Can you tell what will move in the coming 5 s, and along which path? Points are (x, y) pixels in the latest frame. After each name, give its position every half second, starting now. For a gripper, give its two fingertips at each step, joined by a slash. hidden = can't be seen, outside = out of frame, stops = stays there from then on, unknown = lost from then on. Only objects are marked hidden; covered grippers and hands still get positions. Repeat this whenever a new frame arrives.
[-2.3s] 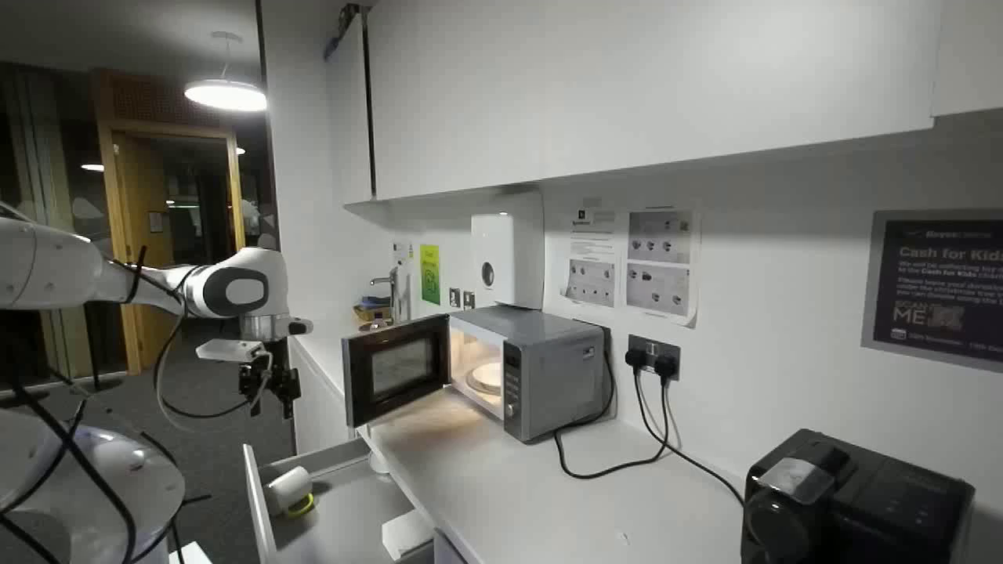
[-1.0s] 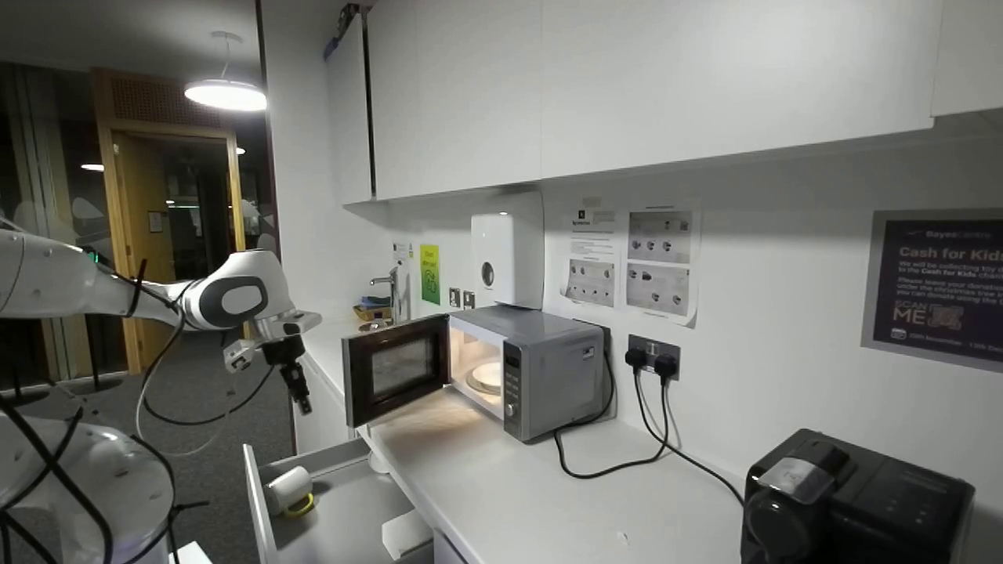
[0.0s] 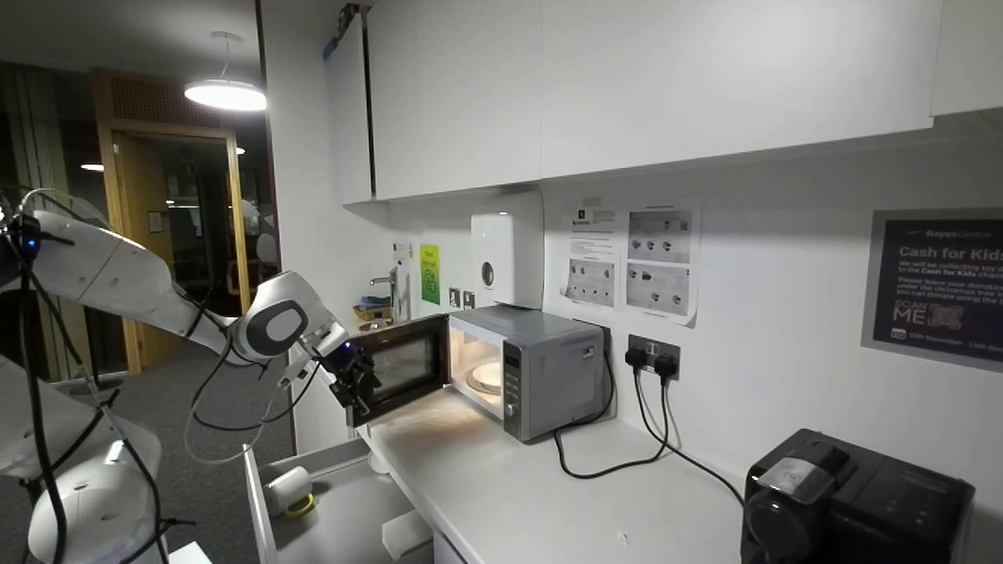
gripper: (369, 411)/(380, 386) (377, 411)/(391, 385) (376, 412)/(391, 384) (374, 421)/(394, 392) (389, 416)/(406, 386) (411, 408)/(424, 377) (427, 403)/(438, 371) stops

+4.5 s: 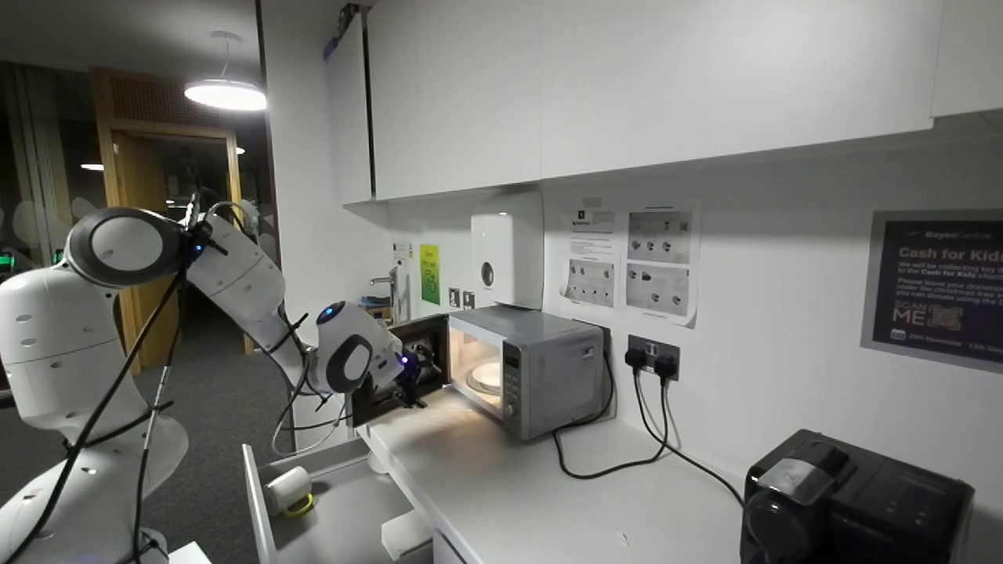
gripper: (426, 404)/(438, 372) (424, 404)/(436, 373) (429, 394)/(437, 362) (443, 377)/(449, 346) (449, 379)/(456, 349) (453, 387)/(460, 356) (459, 395)/(465, 365) (456, 401)/(457, 371) (464, 394)/(457, 366) (477, 389)/(466, 364) (483, 387)/(469, 365)

